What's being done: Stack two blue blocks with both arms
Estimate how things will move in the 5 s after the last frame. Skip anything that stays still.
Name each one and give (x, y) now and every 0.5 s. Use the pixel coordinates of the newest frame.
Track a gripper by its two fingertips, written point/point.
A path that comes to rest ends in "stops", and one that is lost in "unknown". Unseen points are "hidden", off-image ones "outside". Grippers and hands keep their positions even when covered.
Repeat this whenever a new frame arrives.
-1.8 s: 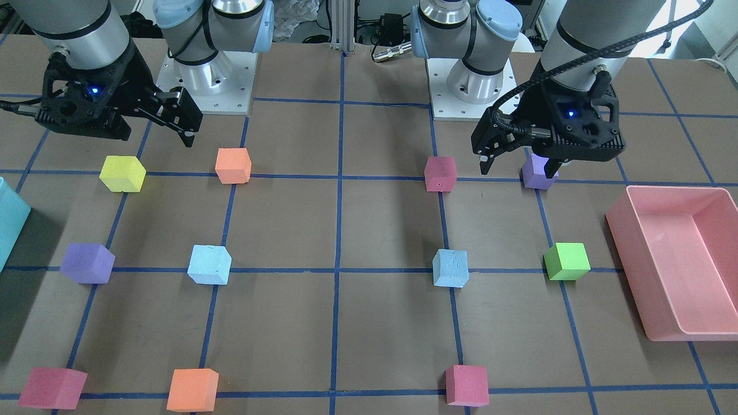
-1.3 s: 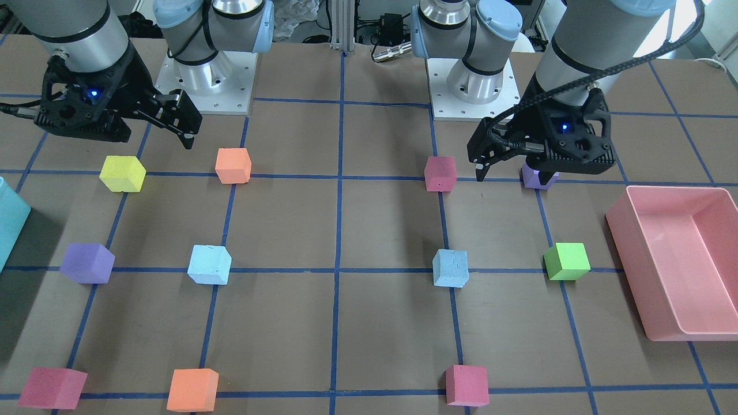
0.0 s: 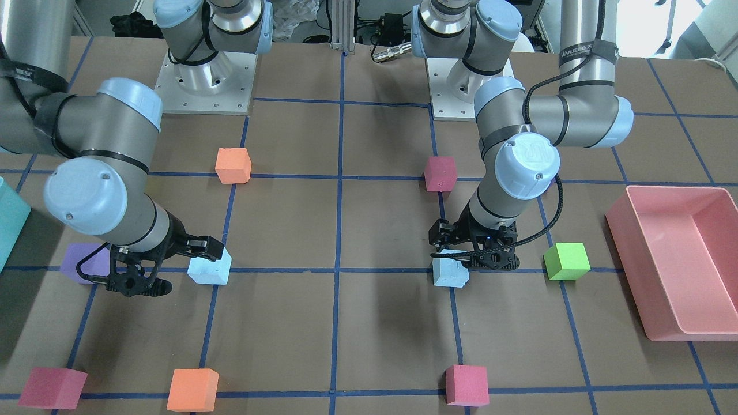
light blue block: (210, 264) (210, 264) (210, 264) (217, 267) (250, 279) (284, 291) (313, 300) (320, 297) (327, 293) stops
light blue block: (451, 267) (451, 267) (451, 267) (451, 268) (453, 271) (455, 273) (457, 276) (459, 279) (462, 282) (457, 283) (437, 281)
robot's left gripper: (482, 251)/(440, 249) (474, 263)/(433, 261) (470, 265)/(432, 263) (460, 266)/(437, 265) (461, 268)/(439, 267) (464, 271)/(442, 270) (468, 273)/(445, 271) (474, 279)/(451, 278) (475, 280)/(451, 279) (475, 277)/(450, 275) (475, 273)/(450, 271)
robot's right gripper: (213, 255)/(167, 249) (223, 263)/(179, 258) (232, 264)/(190, 259) (231, 271)/(194, 267) (220, 276)/(193, 272) (269, 295)/(240, 291) (331, 300)/(304, 296) (349, 293)/(323, 290) (350, 293)/(324, 289) (349, 294)/(317, 290) (351, 297)/(307, 292)

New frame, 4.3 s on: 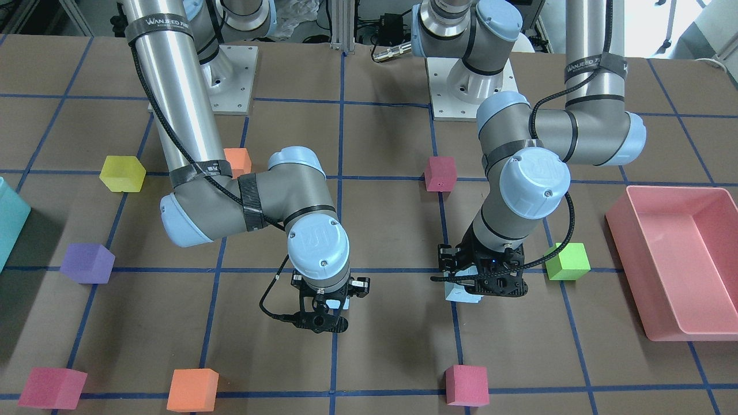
light blue block: (464, 284) (444, 282) (424, 279) (397, 277) (348, 275) (339, 279) (331, 282) stops
robot's left gripper: (475, 278)/(451, 276) (475, 274)/(451, 273) (465, 271)/(440, 269) (409, 270)/(384, 268) (360, 268)/(334, 268) (342, 276)/(317, 275) (341, 278)/(316, 278) (344, 279)/(319, 279) (352, 276)/(307, 277) (391, 264)/(340, 260) (511, 214)/(455, 207)
robot's right gripper: (347, 293)/(322, 290) (354, 294)/(312, 289) (320, 300)/(272, 294) (252, 266)/(198, 260) (214, 215)/(157, 210) (197, 191)/(139, 182) (207, 181)/(149, 175) (209, 174)/(152, 169) (208, 163)/(150, 158) stops

